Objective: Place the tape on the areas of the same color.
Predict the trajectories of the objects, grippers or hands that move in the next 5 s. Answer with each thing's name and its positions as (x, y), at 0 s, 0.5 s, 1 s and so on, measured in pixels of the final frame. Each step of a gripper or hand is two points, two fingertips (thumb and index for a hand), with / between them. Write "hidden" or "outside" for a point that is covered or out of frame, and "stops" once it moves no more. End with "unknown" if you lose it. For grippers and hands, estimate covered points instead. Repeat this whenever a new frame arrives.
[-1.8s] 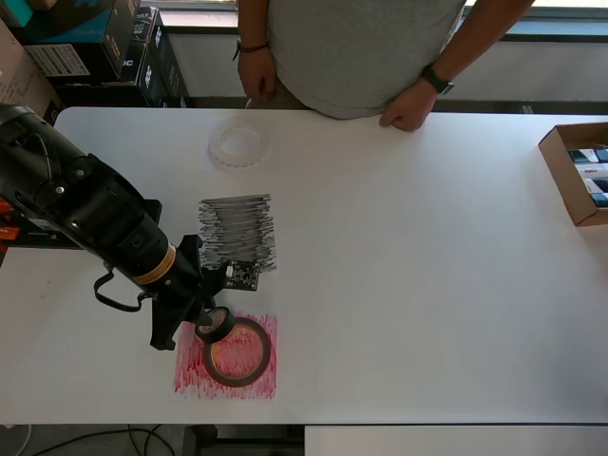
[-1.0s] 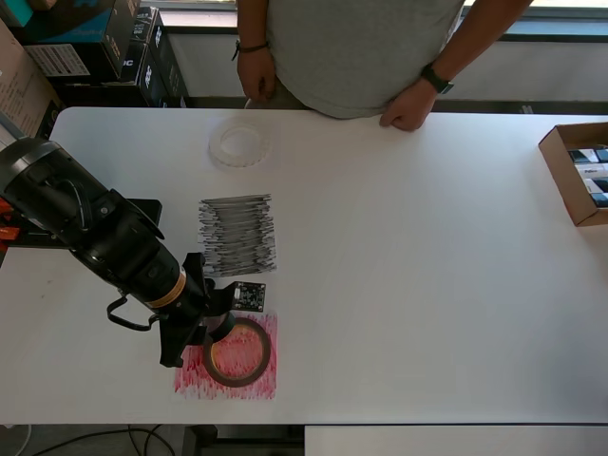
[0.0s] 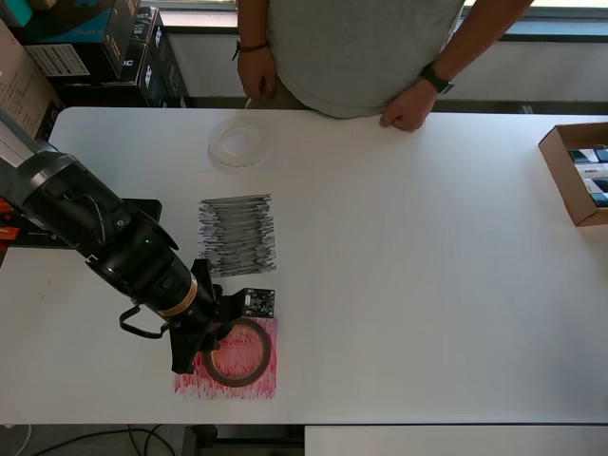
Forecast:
black tape roll: (215, 325) (215, 325) (215, 325) (215, 325) (215, 323) (216, 322) (233, 312) (289, 233) (279, 204) (265, 228) (257, 226)
hand on the left: (269, 97)/(260, 100) (270, 97)/(261, 100) (270, 97)/(261, 100) (270, 97)/(261, 100) (271, 98)/(262, 101) (273, 95)/(264, 99) (282, 85)/(270, 91) outside outside (265, 37)/(258, 42) (267, 32)/(260, 36)
hand on the right: (382, 124)/(394, 123) (382, 124)/(394, 123) (382, 124)/(394, 123) (382, 124)/(394, 123) (382, 124)/(394, 123) (382, 124)/(394, 123) (382, 124)/(394, 123) (382, 124)/(394, 123) (382, 123)/(393, 123) (294, 314)/(305, 326) (240, 336)/(248, 348)
robot's right gripper: (218, 320)/(216, 338) (214, 318)/(213, 335) (214, 318)/(213, 335) (214, 318)/(213, 335) (214, 318)/(213, 335) (216, 326)/(216, 331) (223, 332)/(222, 337) (289, 244)/(289, 249) (281, 213)/(282, 217) (267, 234)/(268, 238) (260, 231)/(261, 235)

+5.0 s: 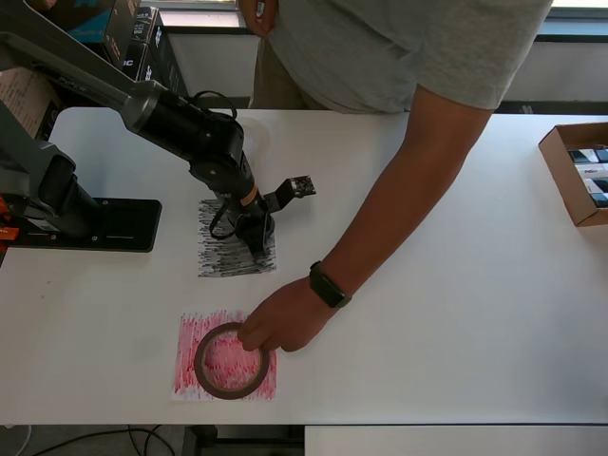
black tape roll: (257, 226) (242, 218) (237, 228) (230, 234) (235, 234) (238, 237) stops
red tape roll: (232, 360) (276, 68) (228, 133) (232, 146) stops
hand on the left: (267, 32)/(260, 36) (266, 31)/(256, 44) (269, 35)/(263, 40) (269, 34)/(263, 39) outside outside outside (258, 68)/(251, 71) stops
hand on the right: (240, 336)/(248, 348) (289, 51)/(295, 65) (233, 113)/(239, 124) (253, 123)/(254, 133) (321, 114)/(329, 121) (324, 111)/(331, 119) (324, 112)/(332, 119) (325, 113)/(333, 119) (350, 121)/(356, 130) (375, 129)/(380, 142) (380, 130)/(385, 144)
robot's right gripper: (260, 231)/(261, 235) (240, 221)/(242, 224) (236, 238)/(238, 242) (231, 239)/(232, 243) (237, 240)/(239, 243) (239, 233)/(243, 244) (263, 208)/(268, 219) (274, 139)/(279, 149) (264, 137)/(269, 146) (248, 132)/(254, 140) (225, 153)/(231, 161)

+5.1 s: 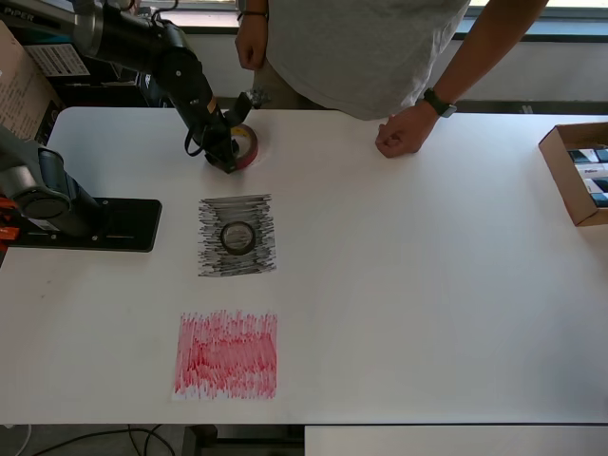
red tape roll: (232, 146) (232, 146) (232, 146) (232, 146) (231, 146) (230, 146) (229, 147) (228, 147) (236, 141) (238, 160) (204, 273)
robot's right gripper: (225, 156)/(231, 164) (226, 154)/(233, 163) (228, 153)/(235, 163) (233, 157)/(240, 166) (236, 151)/(244, 161) (237, 152)/(244, 161) (236, 154)/(243, 163) (238, 159)/(240, 163) (247, 144)/(249, 148) (250, 169)/(251, 174) (182, 305)/(178, 312)

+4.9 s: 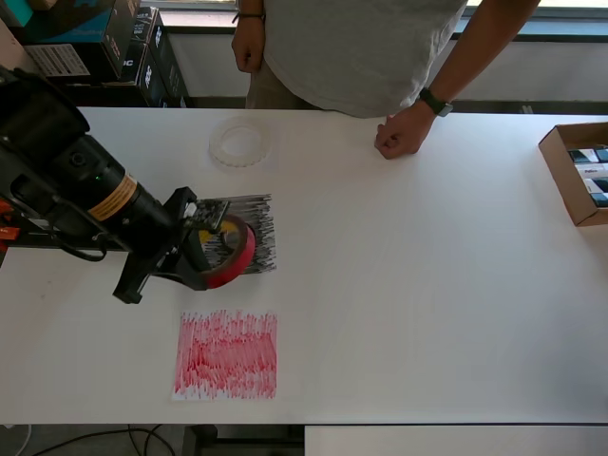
red tape roll: (217, 251) (155, 364) (181, 347) (206, 340) (225, 359) (228, 354) (236, 347) (232, 351) stops
hand on the left: (254, 70)/(246, 71) (252, 70)/(244, 71) (253, 71)/(245, 72) (253, 71)/(246, 72) (253, 71)/(245, 72) (253, 73)/(245, 75) (257, 79)/(250, 82) (267, 86)/(259, 90) (272, 91)/(265, 94) stops
robot's right gripper: (203, 277)/(201, 284) (130, 389)/(124, 396) (153, 385)/(148, 392) (192, 360)/(188, 366) (214, 389)/(210, 396) (214, 379)/(211, 385) (221, 371)/(218, 377) (218, 374)/(214, 381) (220, 369)/(211, 386) (239, 344)/(231, 365) (240, 163)/(239, 178)

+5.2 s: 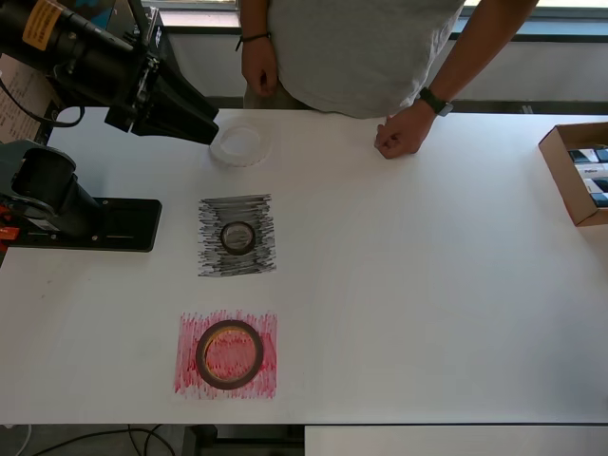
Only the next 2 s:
robot's right gripper: (211, 118)/(211, 128) (164, 102)/(164, 103) (141, 117)/(141, 117) (156, 143)/(156, 143) (164, 147)/(164, 147)

